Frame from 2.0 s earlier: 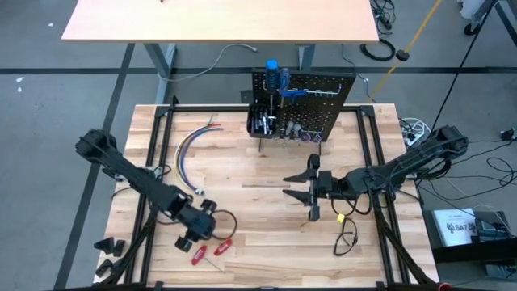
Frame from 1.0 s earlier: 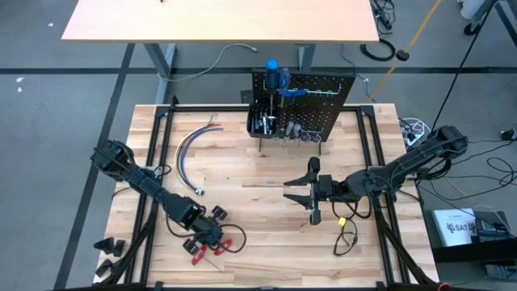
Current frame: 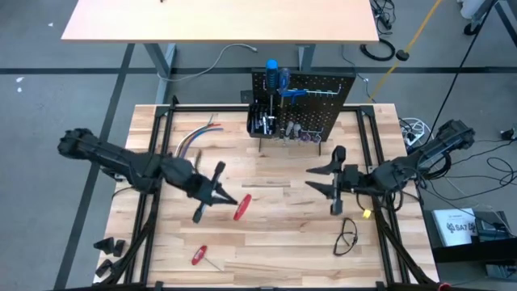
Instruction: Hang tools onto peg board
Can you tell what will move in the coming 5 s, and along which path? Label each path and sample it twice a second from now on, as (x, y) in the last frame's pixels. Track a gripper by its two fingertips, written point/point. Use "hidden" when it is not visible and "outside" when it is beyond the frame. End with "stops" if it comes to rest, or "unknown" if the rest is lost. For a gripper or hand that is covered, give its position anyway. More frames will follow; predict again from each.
red T-handle hex key: (241, 206) (241, 189) (241, 171) (242, 154) (244, 152) (246, 150) (261, 138) (287, 118) (312, 98) (305, 95) (309, 93)
robot's left gripper: (237, 203)/(237, 204) (237, 168)/(237, 169) (247, 156)/(247, 156) (247, 157)/(247, 157) (248, 156)/(248, 156) (250, 154)/(250, 155) (246, 136)/(246, 145) (228, 118)/(232, 125) stops
robot's right gripper: (306, 183)/(307, 173) (288, 177)/(289, 167) (257, 166)/(259, 157) (248, 164)/(250, 155) (248, 158)/(249, 153) (248, 156)/(248, 156) (275, 138)/(275, 138) (315, 125)/(315, 125) (308, 112)/(308, 112) (302, 107)/(302, 107) (306, 105)/(306, 105)

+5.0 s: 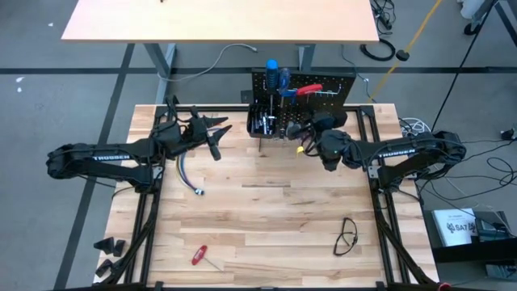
robot's left gripper: (228, 118)/(232, 125) (228, 118)/(232, 125) (228, 118)/(232, 125) (228, 118)/(232, 125) (228, 118)/(232, 125) (228, 130)/(231, 137) (214, 194)/(213, 201) (214, 239)/(208, 246) (206, 262)/(200, 268) (212, 256)/(206, 261) (209, 253)/(208, 254)
robot's right gripper: (306, 105)/(306, 105) (303, 104)/(303, 104) (306, 105)/(306, 105) (303, 107)/(307, 106) (298, 116)/(310, 110) (287, 166)/(293, 153) (274, 197)/(275, 183) (271, 197)/(273, 183) (270, 197)/(272, 183) (273, 211)/(274, 196) (274, 216)/(274, 201)

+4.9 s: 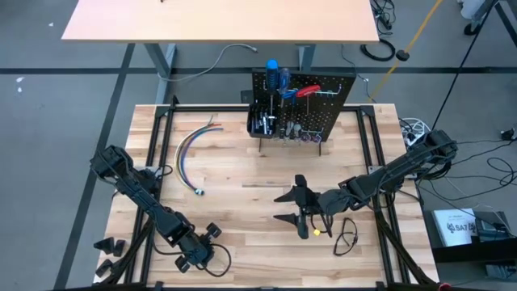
red T-handle hex key: hidden hidden (234, 213) (239, 210) (242, 209) (242, 210) (249, 204) (265, 186) (282, 169) (307, 132) (317, 99)
robot's left gripper: (210, 252)/(207, 255) (217, 244)/(217, 244) (239, 220)/(239, 220) (246, 214)/(245, 214) (247, 215)/(247, 215) (247, 216)/(247, 216) (247, 217)/(247, 218) (244, 216)/(241, 219) (222, 211)/(220, 218) (211, 158)/(213, 165) (210, 134)/(213, 140)
robot's right gripper: (274, 216)/(274, 201) (262, 220)/(263, 207) (253, 232)/(252, 224) (252, 232)/(250, 224) (251, 230)/(250, 226) (251, 227)/(250, 226) (250, 225)/(250, 225) (250, 216)/(250, 216) (281, 182)/(281, 182) (308, 137)/(308, 137) (316, 113)/(316, 113)

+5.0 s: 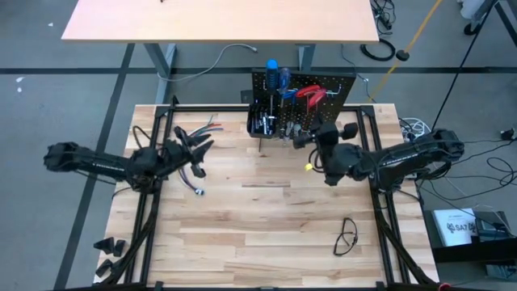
robot's left gripper: (210, 134)/(213, 140) (213, 134)/(216, 140) (213, 135)/(216, 141) (213, 135)/(216, 141) (213, 135)/(216, 141) (214, 136)/(217, 142) (214, 137)/(217, 143) (218, 156)/(218, 163) (218, 156)/(218, 163) (216, 153)/(216, 161) (219, 149)/(220, 157)
robot's right gripper: (316, 113)/(316, 113) (316, 105)/(316, 105) (318, 102)/(318, 102) (317, 102)/(317, 102) (316, 103)/(318, 102) (313, 104)/(326, 102) (304, 117)/(321, 112) (277, 180)/(286, 165) (303, 221)/(312, 213) (341, 227)/(354, 221) (350, 233)/(364, 229)

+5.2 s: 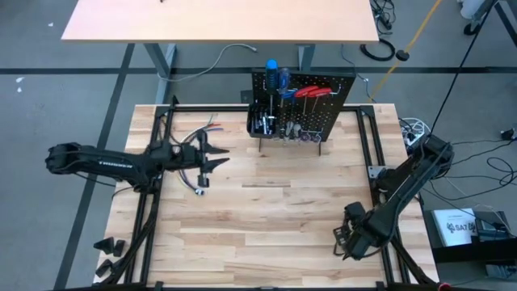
black-framed safety glasses: (347, 238) (346, 237) (343, 232) (338, 214) (338, 175) (338, 136) (364, 120) (372, 142) (367, 153) (363, 141) (359, 129)
robot's left gripper: (228, 152)/(228, 159) (245, 155)/(245, 162) stops
robot's right gripper: (350, 234)/(364, 230) (351, 233)/(360, 229) (357, 231)/(357, 230) (344, 200)/(345, 200) (326, 161)/(326, 161) (339, 119)/(340, 119) (371, 90)/(372, 90) (367, 133)/(367, 132) (357, 164)/(357, 164) (349, 136)/(349, 136) (356, 117)/(356, 117)

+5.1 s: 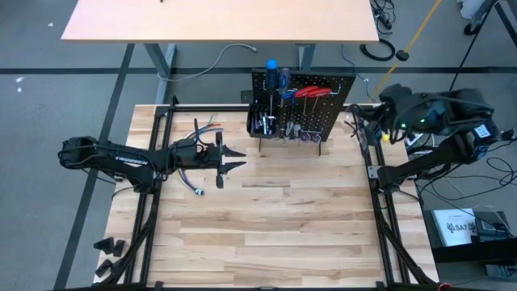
black-framed safety glasses: (358, 127) (364, 123) (355, 125) (340, 135) (327, 146) (322, 168) (296, 200) (286, 203) (287, 203) (285, 196) (282, 190)
robot's left gripper: (246, 156)/(246, 163) (246, 157)/(246, 163) (246, 157)/(246, 163) (246, 157)/(246, 163) (246, 160)/(246, 167) (254, 186)/(251, 193) (269, 201)/(267, 209) (273, 195)/(271, 203) (274, 192)/(272, 200) (275, 182)/(275, 189) (274, 175)/(275, 182)
robot's right gripper: (357, 114)/(358, 114) (372, 102)/(373, 102) (357, 110)/(358, 110) (347, 110)/(347, 110) (333, 126)/(333, 126) (323, 151)/(323, 151) (294, 185)/(294, 185) (284, 192)/(284, 192) (288, 193)/(288, 193) (285, 185)/(285, 184) (282, 178)/(282, 177)

